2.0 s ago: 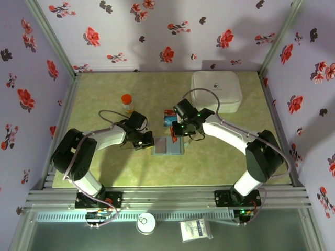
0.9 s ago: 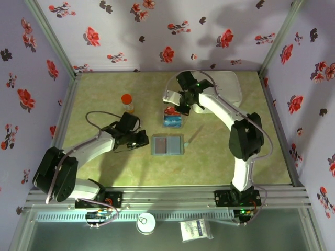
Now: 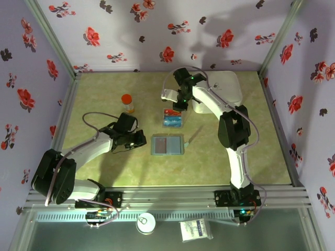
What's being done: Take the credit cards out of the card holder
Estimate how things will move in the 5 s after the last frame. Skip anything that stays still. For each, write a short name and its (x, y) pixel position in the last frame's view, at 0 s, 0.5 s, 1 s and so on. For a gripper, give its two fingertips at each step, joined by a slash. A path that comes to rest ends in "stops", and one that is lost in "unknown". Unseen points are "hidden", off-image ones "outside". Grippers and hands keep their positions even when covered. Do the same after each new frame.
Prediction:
robot's left gripper: (145, 142)/(145, 142) (145, 143)/(145, 143) (148, 143)/(148, 143) (151, 144)/(151, 144) (152, 145)/(152, 145) (152, 145)/(152, 145) (152, 145)/(152, 145) (151, 145)/(151, 145) (152, 142)/(152, 142) (152, 144)/(156, 142) (157, 145)/(160, 143)
robot's right gripper: (176, 109)/(176, 107) (176, 111)/(178, 109) (172, 120)/(174, 119) (170, 135)/(172, 135) (164, 143)/(167, 143) (161, 145)/(164, 145) (164, 146)/(167, 146) (166, 147)/(168, 147) stops

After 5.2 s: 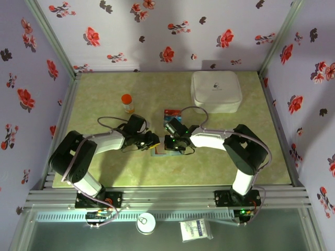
robot's left gripper: (157, 144)/(160, 143) (164, 140)/(167, 138) (174, 140)/(179, 137) (175, 142)/(181, 140) (167, 138)/(173, 136) (154, 143)/(158, 140) (156, 143)/(157, 143) stops
robot's right gripper: (167, 147)/(168, 147) (174, 141)/(177, 141) (185, 139)/(189, 140) (186, 140)/(191, 141) (181, 141)/(185, 143) (168, 142)/(172, 143) (165, 142)/(169, 143) stops

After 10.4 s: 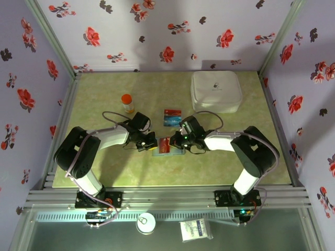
red credit card: (165, 145) (172, 147) (173, 146) (173, 145) (173, 145) (172, 144) (171, 144) (170, 145) (174, 138) (178, 130) (180, 117)
robot's right gripper: (170, 143)/(170, 144) (177, 145)/(177, 145) (178, 142)/(178, 142) (176, 142)/(176, 142) (176, 141)/(176, 141) (173, 141)/(174, 141) (171, 141)/(173, 141) (171, 142)/(173, 142) (174, 140)/(174, 140) (180, 128)/(180, 128) (182, 114)/(183, 113)

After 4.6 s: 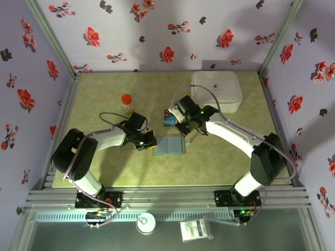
red credit card: (179, 129) (178, 113) (174, 108) (173, 111) stops
robot's left gripper: (156, 145)/(156, 145) (153, 141)/(154, 141) (145, 143)/(145, 142) (143, 143)/(143, 143) (143, 143)/(143, 143) (144, 144)/(145, 143) (152, 144)/(152, 144) (154, 146)/(154, 146) stops
robot's right gripper: (182, 126)/(182, 126) (181, 109)/(181, 109) (174, 107)/(174, 107) (175, 109)/(175, 109) (175, 110)/(175, 107) (174, 107)/(177, 103) (169, 125)/(172, 125) (162, 139)/(165, 139) (157, 145)/(161, 146) (161, 147)/(164, 147) (162, 145)/(166, 146)

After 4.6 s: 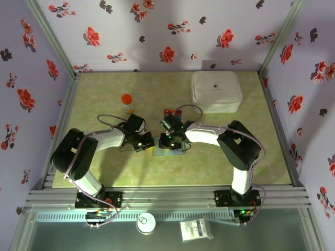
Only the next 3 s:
robot's left gripper: (154, 146)/(154, 146) (154, 145)/(154, 145) (143, 135)/(149, 133) (105, 130)/(123, 124) (86, 129)/(105, 124) (90, 121)/(108, 119) (92, 117)/(110, 115)
robot's right gripper: (162, 147)/(165, 147) (161, 144)/(166, 144) (179, 130)/(192, 132) (221, 127)/(240, 131) (229, 123)/(248, 127) (226, 116)/(244, 120) (225, 115)/(243, 118)

